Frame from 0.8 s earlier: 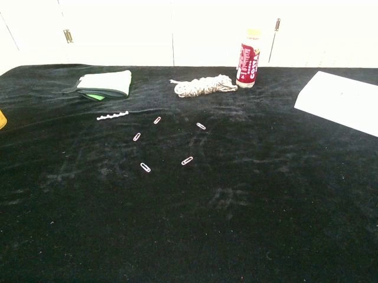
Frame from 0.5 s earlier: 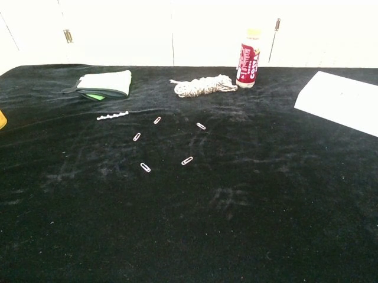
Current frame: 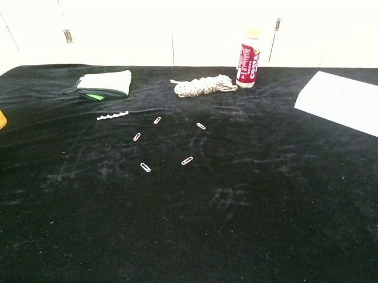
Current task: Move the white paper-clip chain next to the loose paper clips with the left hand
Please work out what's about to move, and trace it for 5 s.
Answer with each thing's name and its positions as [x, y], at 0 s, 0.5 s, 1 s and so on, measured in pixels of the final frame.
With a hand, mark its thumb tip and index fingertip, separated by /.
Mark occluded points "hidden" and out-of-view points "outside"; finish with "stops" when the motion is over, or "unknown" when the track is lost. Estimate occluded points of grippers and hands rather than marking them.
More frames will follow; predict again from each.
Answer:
white beaded magnetic chain: [113, 116] [113, 116] [113, 116] [113, 116] [113, 116] [113, 116] [111, 114] [108, 109] [108, 101] [101, 110] [114, 126]
left robot hand: outside [48, 129]/[47, 103] [75, 122]/[76, 105] [99, 118]/[99, 106] [108, 118]/[106, 109] [108, 119]/[106, 112] [106, 119]/[103, 115] [103, 115]/[99, 111] [104, 107]/[100, 103] [96, 117]/[92, 112] [109, 134]/[105, 129]

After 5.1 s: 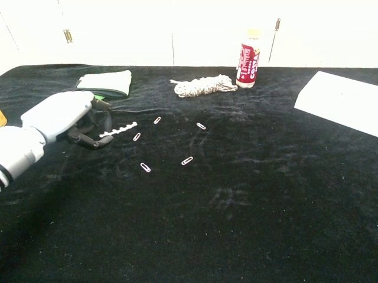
white beaded magnetic chain: [118, 130] [131, 137] [131, 138] [127, 137] [126, 155] [129, 165] [134, 167] [133, 164] [122, 159] [101, 138] [87, 144]
pink paper clip: [137, 137] [137, 137] [137, 137] [136, 138] [137, 155] [140, 165] [145, 167] [144, 165] [133, 161] [114, 140] [100, 144]
white paper clip: [145, 167] [145, 167] [145, 167] [145, 167] [145, 167] [145, 167] [145, 167] [143, 163] [132, 160] [112, 139] [98, 143]
left robot hand: [112, 137]/[109, 132] [125, 143]/[122, 138] [125, 144]/[122, 139] [121, 144]/[118, 139] [120, 163]/[117, 157] [123, 174]/[119, 167] [128, 175]/[124, 169] [126, 172]/[123, 166] [116, 166]/[112, 161] [96, 146]/[90, 139] [79, 146]/[76, 126]

